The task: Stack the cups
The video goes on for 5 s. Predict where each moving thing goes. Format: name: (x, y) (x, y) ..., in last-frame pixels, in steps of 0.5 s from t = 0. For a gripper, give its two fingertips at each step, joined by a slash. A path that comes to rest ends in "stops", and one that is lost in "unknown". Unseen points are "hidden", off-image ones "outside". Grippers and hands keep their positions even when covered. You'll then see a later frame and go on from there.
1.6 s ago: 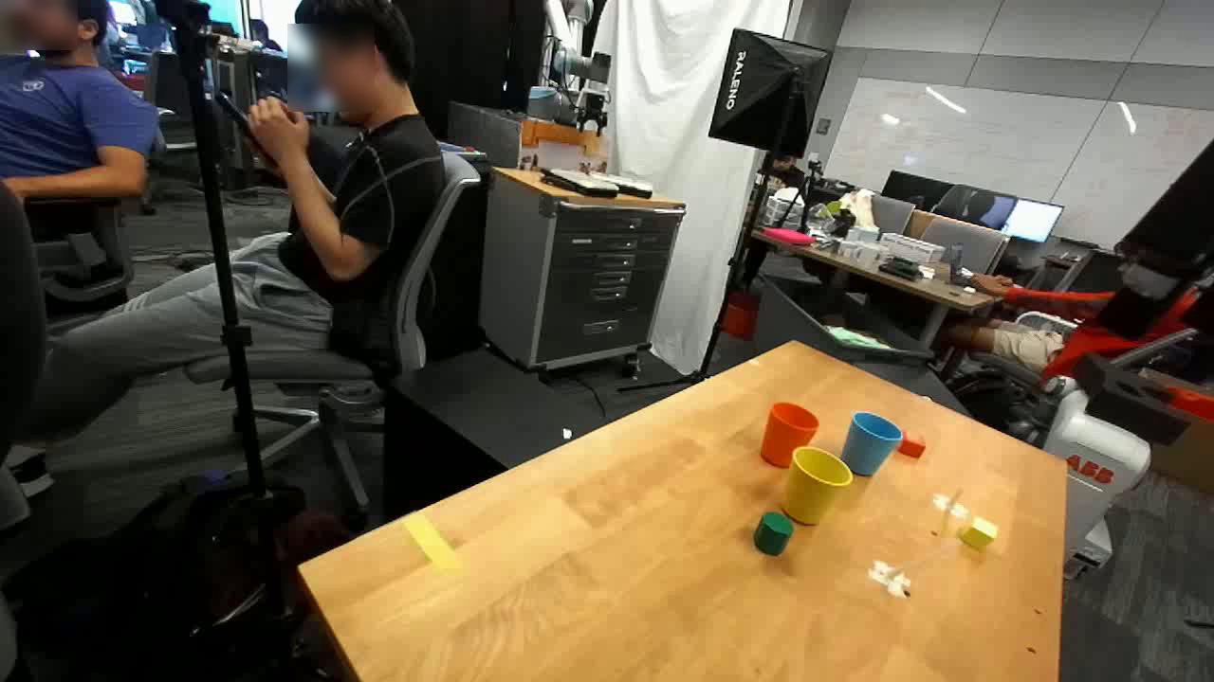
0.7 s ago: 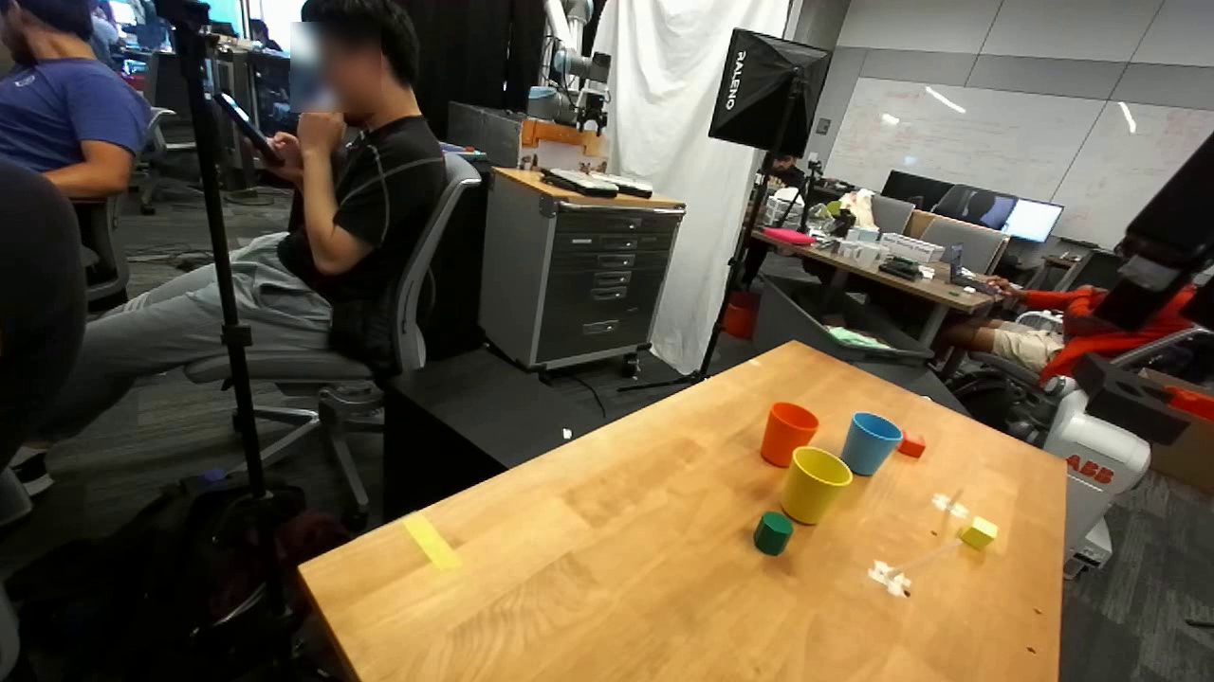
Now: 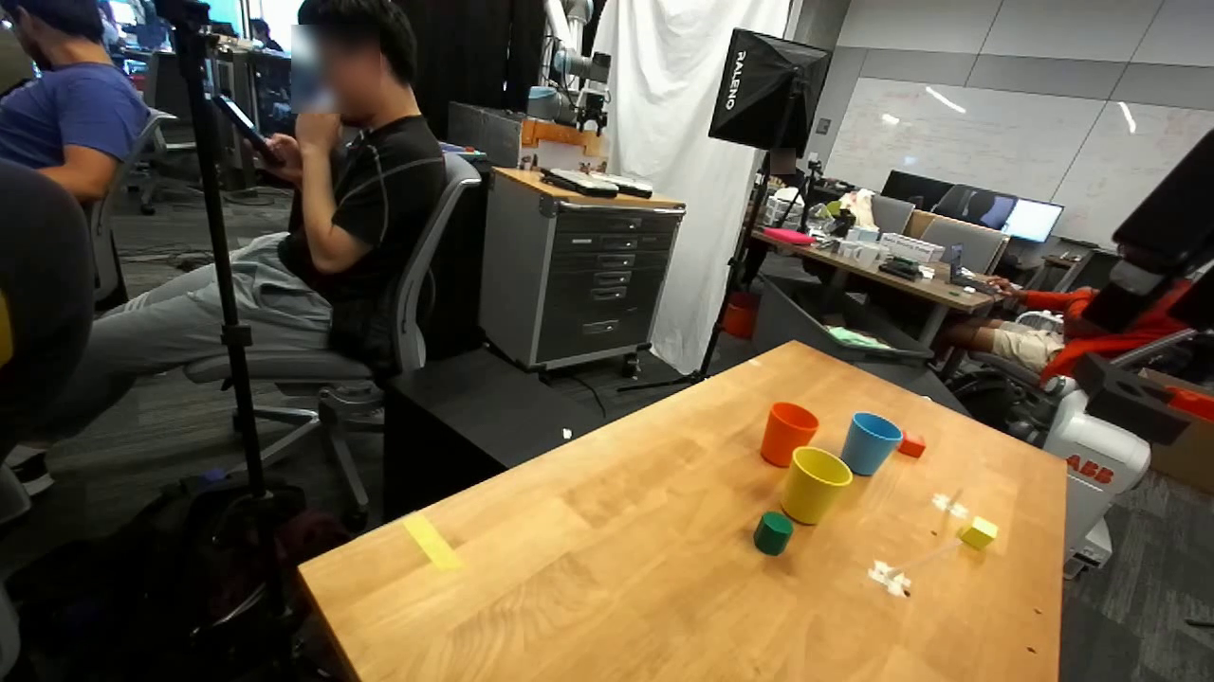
gripper: (1180, 318)/(1102, 321) (1084, 285)/(998, 269) (1028, 283)/(945, 262) (978, 307)/(902, 287) (938, 358)/(866, 339) (927, 390)/(857, 373) (921, 420)/(853, 405) (918, 444)/(852, 432) (891, 462)/(829, 456) (878, 471)/(817, 464) (872, 473)/(813, 466)

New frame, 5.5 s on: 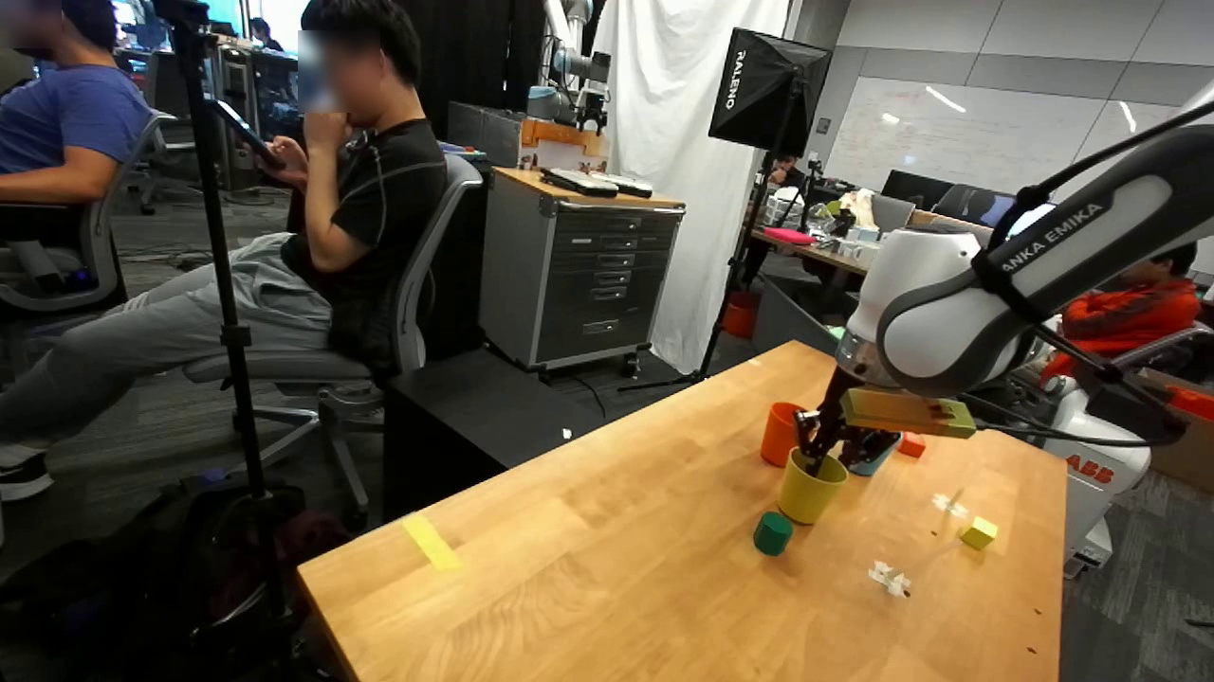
yellow cup: (812, 485) (792, 467) (793, 451) (788, 420) (790, 368) (814, 332) (842, 337) (839, 358) (826, 373) (811, 379) (796, 381)
gripper: (835, 478)/(809, 475) (812, 471)/(808, 470) (819, 451)/(815, 451) (809, 425)/(806, 424) (811, 370)/(807, 369) (836, 335)/(833, 334) (866, 342)/(863, 340) (861, 370)/(858, 369) (849, 375)/(845, 374) (832, 387)/(829, 385) (815, 386)/(812, 385)

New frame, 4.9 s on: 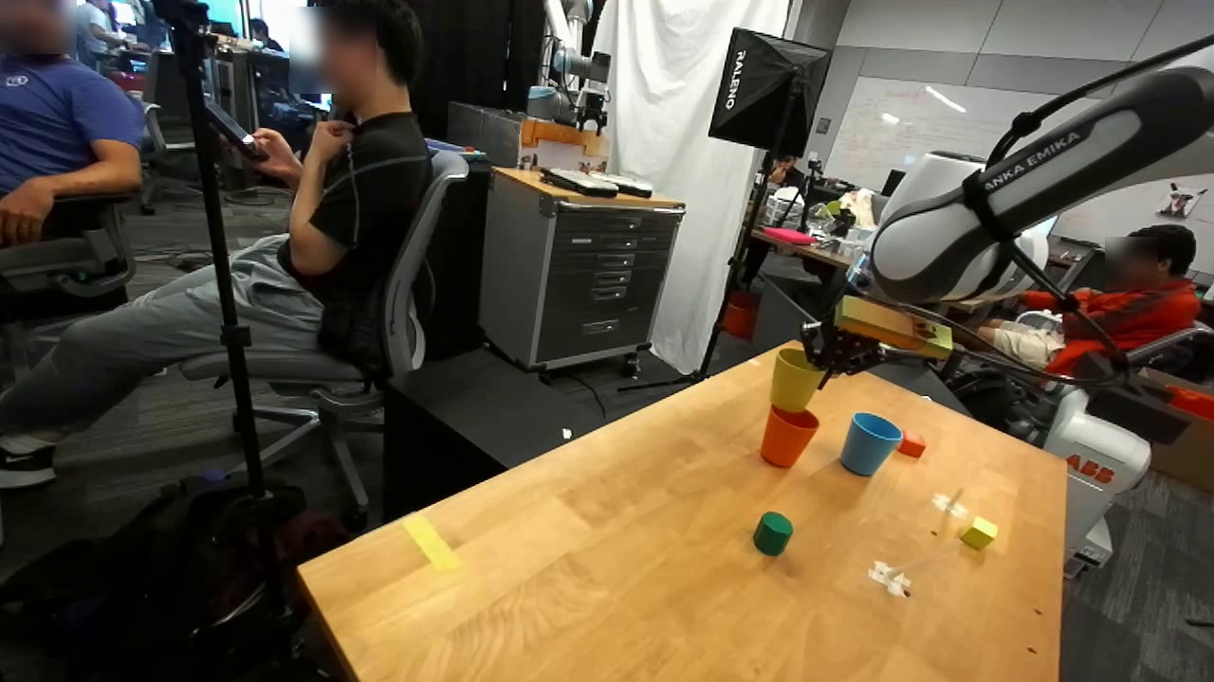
yellow cup: (797, 381) (791, 383) (789, 387) (798, 392) (824, 385) (827, 383) (820, 383) (811, 389) (802, 397) (795, 404) (800, 416)
gripper: (817, 386)/(814, 385) (811, 388)/(807, 387) (809, 393)/(805, 392) (815, 398)/(812, 397) (846, 393)/(842, 391) (849, 390)/(846, 388) (842, 388)/(838, 387) (834, 392)/(830, 391) (820, 394)/(816, 393) (818, 409)/(814, 408) (824, 416)/(821, 416)

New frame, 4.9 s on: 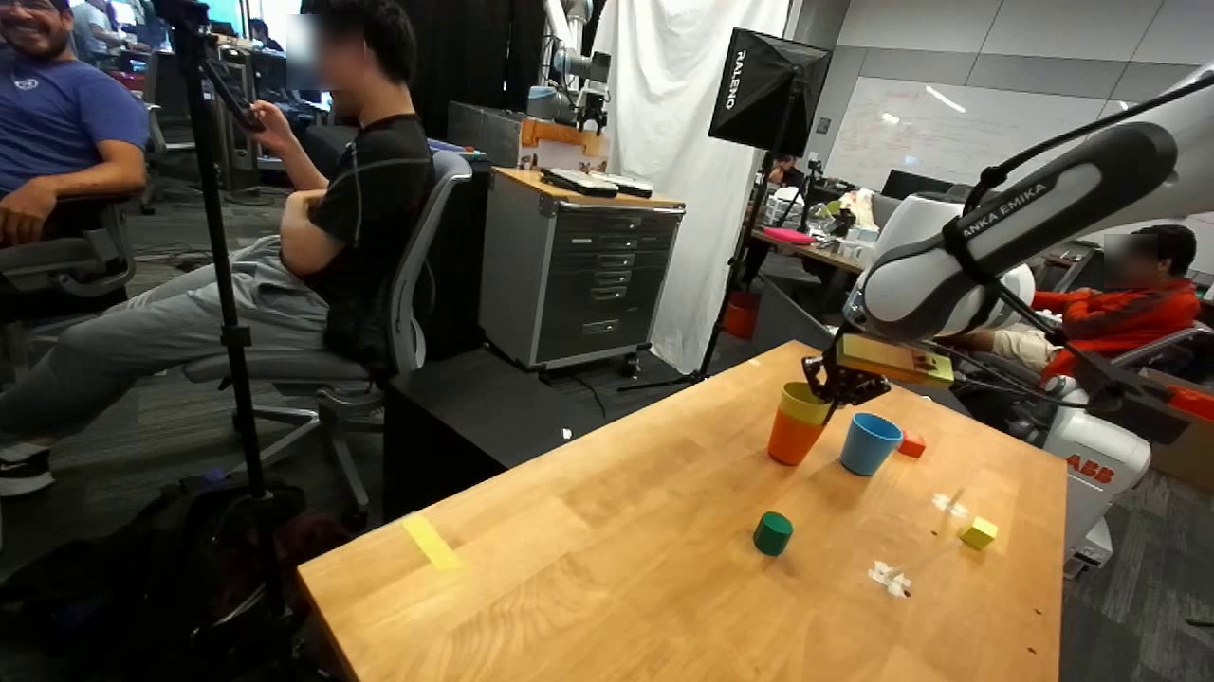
gripper: (824, 417)/(820, 416) (827, 415)/(813, 411) (840, 413)/(795, 403) (833, 388)/(780, 374) (853, 348)/(799, 331) (908, 354)/(851, 333) (955, 383)/(895, 361) (985, 392)/(924, 367) (988, 403)/(927, 378) (982, 419)/(921, 393) (968, 433)/(908, 411)

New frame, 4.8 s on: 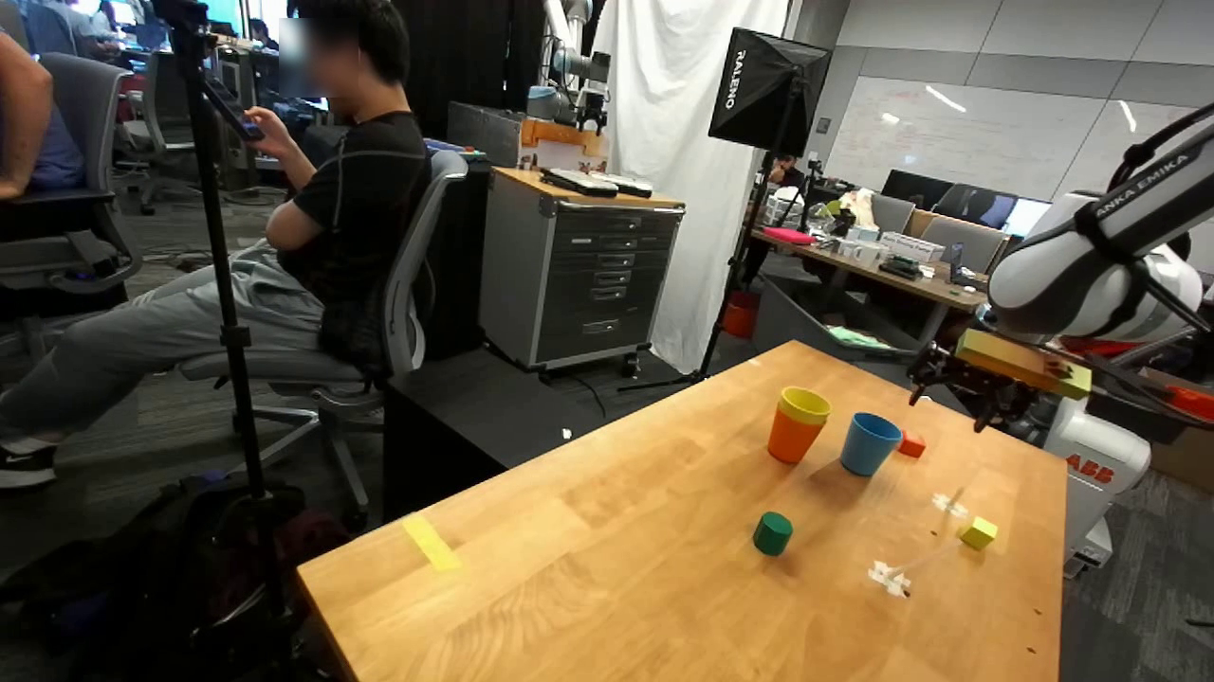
blue cup: (871, 443) (871, 443) (871, 443) (871, 443) (871, 443) (869, 443) (871, 431) (873, 413) (876, 395) (868, 346) (843, 346)
gripper: (973, 428)/(913, 405) (961, 440)/(901, 418) (952, 446)/(892, 426) (939, 450)/(880, 432) (924, 454)/(880, 441) (901, 451)/(892, 448) (893, 441)/(890, 440) (893, 429)/(890, 428) (902, 399)/(899, 398) (896, 352)/(893, 351) (875, 340)/(871, 338)

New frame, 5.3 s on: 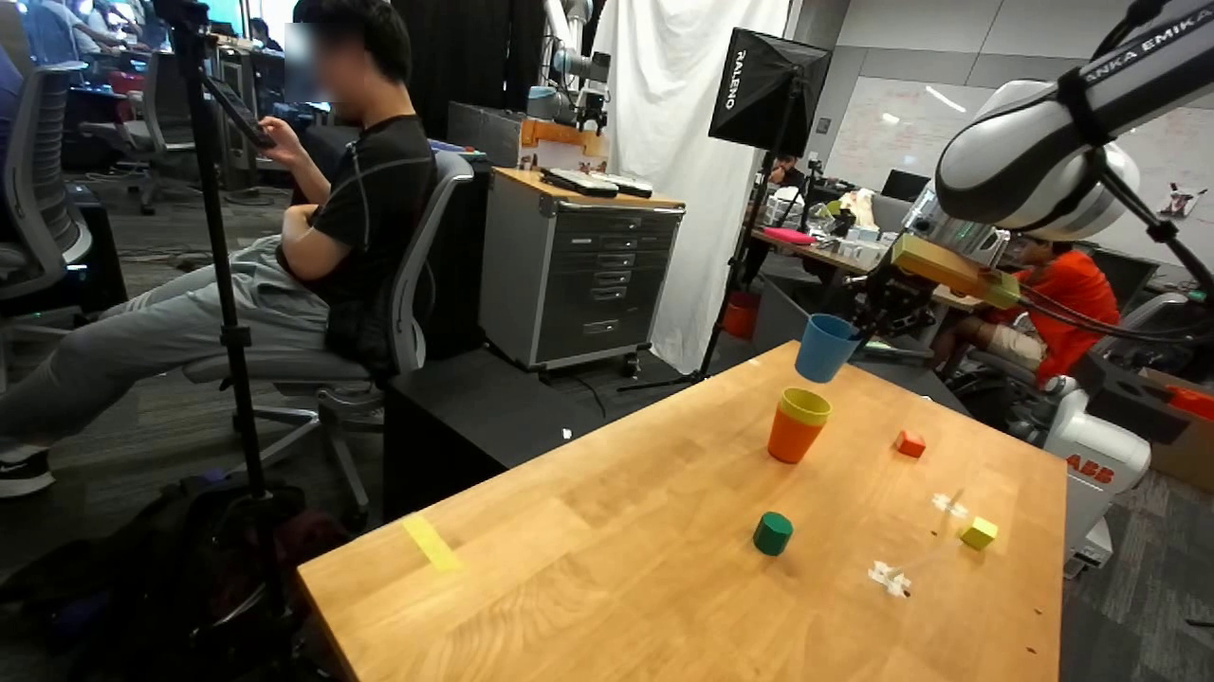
blue cup: (825, 349) (816, 361) (819, 369) (811, 381) (808, 387) (814, 394) (817, 408) stops
gripper: (853, 351)/(850, 349) (842, 363)/(839, 361) (846, 370)/(843, 369) (833, 383)/(830, 382) (832, 387)/(829, 386) (843, 393)/(841, 392) (845, 413)/(842, 411) (843, 412)/(839, 411) (856, 415)/(821, 402) (855, 393)/(801, 373) (854, 403)/(798, 392)

